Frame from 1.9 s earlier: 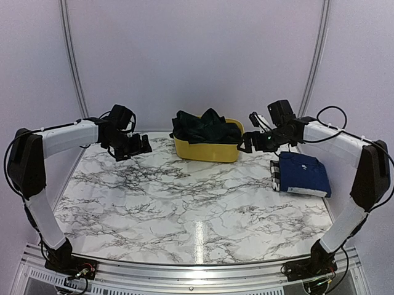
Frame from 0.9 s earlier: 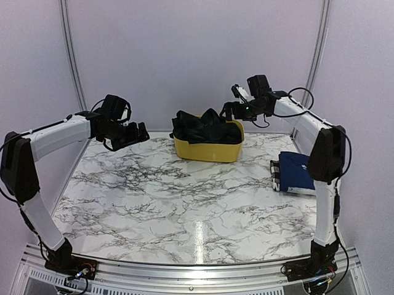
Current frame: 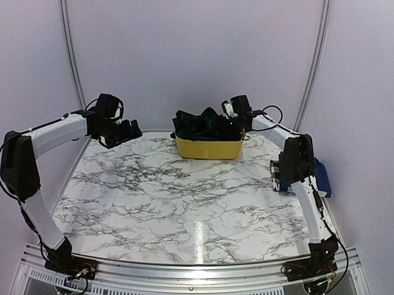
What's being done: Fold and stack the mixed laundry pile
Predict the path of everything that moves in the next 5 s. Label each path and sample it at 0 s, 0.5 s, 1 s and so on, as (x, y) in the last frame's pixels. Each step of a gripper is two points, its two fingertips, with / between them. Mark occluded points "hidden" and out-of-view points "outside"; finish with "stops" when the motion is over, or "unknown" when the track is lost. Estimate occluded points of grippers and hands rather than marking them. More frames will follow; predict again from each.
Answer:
dark green plaid skirt: (206, 127) (214, 92) (211, 68) (182, 163) (205, 192) (203, 195) (172, 186) (172, 184) (172, 184) (173, 184) (183, 160)
robot's left gripper: (121, 142)/(141, 135) (120, 144)/(140, 135) (117, 139)/(137, 129) (110, 146)/(129, 136) (140, 173)/(161, 175) (168, 194)/(184, 202) (131, 167)/(151, 169) (158, 207)/(173, 223) (181, 221)/(187, 239) (187, 224)/(187, 225) (174, 173)/(174, 173)
robot's right gripper: (222, 128)/(222, 128) (227, 60)/(227, 60) (222, 20)/(222, 20) (223, 125)/(232, 128) (240, 176)/(254, 177) (240, 204)/(250, 204) (202, 187)/(206, 185) (231, 165)/(240, 167) (222, 158)/(232, 161) (212, 158)/(219, 160) (213, 120)/(213, 120)

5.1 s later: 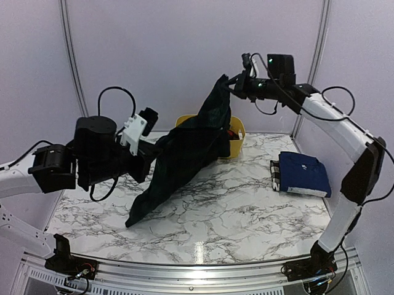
dark green plaid skirt: (187, 151) (182, 169) (177, 188) (173, 203) (176, 202) (177, 202) (184, 209) (184, 209) (185, 213) (187, 221) (188, 224)
robot's left gripper: (162, 150)/(162, 150) (129, 119)/(129, 119) (100, 89)/(100, 89) (195, 181)/(217, 202) (151, 172)/(172, 177) (168, 213)/(179, 218) (172, 244)/(181, 251) (161, 183)/(170, 184) (162, 222)/(167, 224) (169, 180)/(178, 182) (143, 170)/(163, 173)
robot's right gripper: (222, 85)/(222, 85) (206, 72)/(206, 72) (159, 83)/(159, 83) (234, 162)/(247, 167) (215, 183)/(223, 182) (219, 220)/(225, 218) (228, 226)/(234, 224) (211, 194)/(217, 194) (213, 218)/(219, 217) (217, 184)/(222, 183) (240, 173)/(253, 173)

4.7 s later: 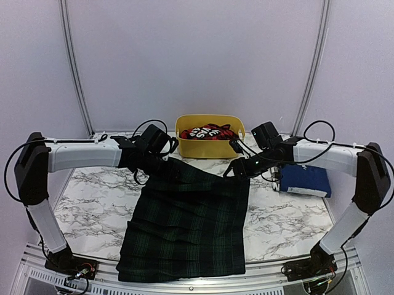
dark green plaid skirt: (188, 224) (188, 224) (187, 222) (188, 220) (189, 219) (189, 219) (194, 214) (202, 209) (204, 208) (203, 205) (201, 202)
robot's left gripper: (165, 171)/(180, 176) (145, 170)/(162, 168) (165, 170)/(167, 170) (160, 148)/(167, 143) (148, 143)/(161, 140) (181, 189)/(185, 190) (184, 153)/(192, 153) (167, 155)/(186, 158) (187, 206)/(202, 230) (189, 240)/(198, 256) (163, 212)/(183, 227)
robot's right gripper: (224, 176)/(235, 175) (245, 177)/(258, 179) (246, 180)/(248, 181) (254, 176)/(254, 176) (250, 155)/(256, 156) (230, 192)/(234, 193) (230, 189)/(236, 190) (231, 175)/(238, 177) (231, 180)/(237, 180) (227, 215)/(232, 214) (234, 192)/(243, 192)

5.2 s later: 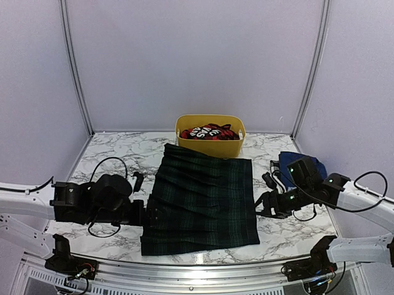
dark green plaid skirt: (201, 203) (201, 203) (202, 203) (200, 198) (199, 189) (202, 188) (195, 205) (195, 204) (198, 196) (197, 189) (196, 188)
robot's left gripper: (143, 214)/(166, 214) (132, 246)/(154, 235) (151, 248)/(165, 236) (157, 232)/(157, 232) (151, 187)/(151, 187) (173, 175)/(173, 175) (155, 204)/(155, 204) (158, 180)/(158, 180) (163, 169)/(163, 169) (155, 162)/(167, 150) (150, 146)/(165, 134)
robot's right gripper: (250, 212)/(261, 214) (254, 241)/(262, 246) (251, 240)/(251, 240) (257, 234)/(257, 234) (257, 199)/(257, 199) (249, 192)/(249, 192) (233, 219)/(233, 219) (248, 209)/(248, 209) (248, 188)/(248, 188) (245, 166)/(251, 179) (244, 143)/(251, 150)

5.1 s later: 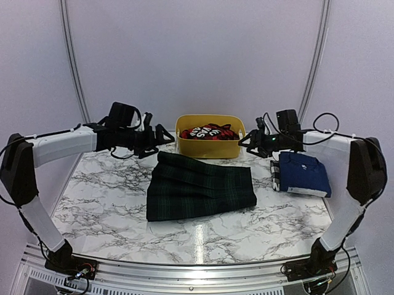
dark green plaid skirt: (196, 188) (189, 191) (175, 196) (169, 197) (170, 197) (171, 198) (174, 200) (175, 201) (176, 201) (176, 201) (181, 204)
robot's left gripper: (158, 151)/(174, 141) (168, 198)/(188, 195) (143, 169)/(164, 166) (159, 197)/(184, 194) (180, 209)/(196, 208) (189, 215)/(189, 215) (203, 211)/(203, 211) (205, 215)/(208, 215) (210, 213)/(213, 212) (189, 192)/(211, 186) (161, 194)/(181, 190)
robot's right gripper: (238, 144)/(246, 150) (219, 187)/(228, 188) (212, 182)/(219, 185) (216, 209)/(225, 213) (208, 209)/(214, 211) (208, 218)/(208, 218) (207, 219)/(207, 219) (209, 218)/(214, 220) (211, 219)/(219, 223) (211, 225)/(211, 225) (219, 230)/(219, 230)

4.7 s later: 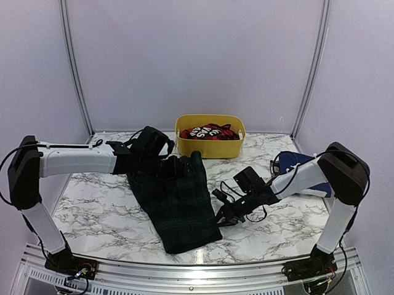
dark green plaid skirt: (176, 201) (185, 205) (192, 209) (195, 208) (201, 201) (203, 197) (203, 197) (203, 197) (204, 197) (205, 199) (203, 214)
robot's left gripper: (174, 180)/(195, 174) (174, 180)/(194, 176) (168, 165)/(187, 161) (156, 204)/(167, 201) (175, 182)/(185, 179) (151, 173)/(170, 188) (150, 211)/(158, 239) (171, 215)/(175, 241) (192, 229)/(193, 237) (200, 234)/(200, 234) (202, 215)/(202, 215)
robot's right gripper: (213, 226)/(213, 226) (224, 237)/(224, 237) (226, 194)/(233, 196) (197, 184)/(203, 186) (216, 192)/(221, 195) (214, 179)/(219, 181) (198, 213)/(203, 214) (200, 223)/(204, 223) (201, 223)/(204, 223) (205, 189)/(210, 190) (192, 229)/(196, 228)

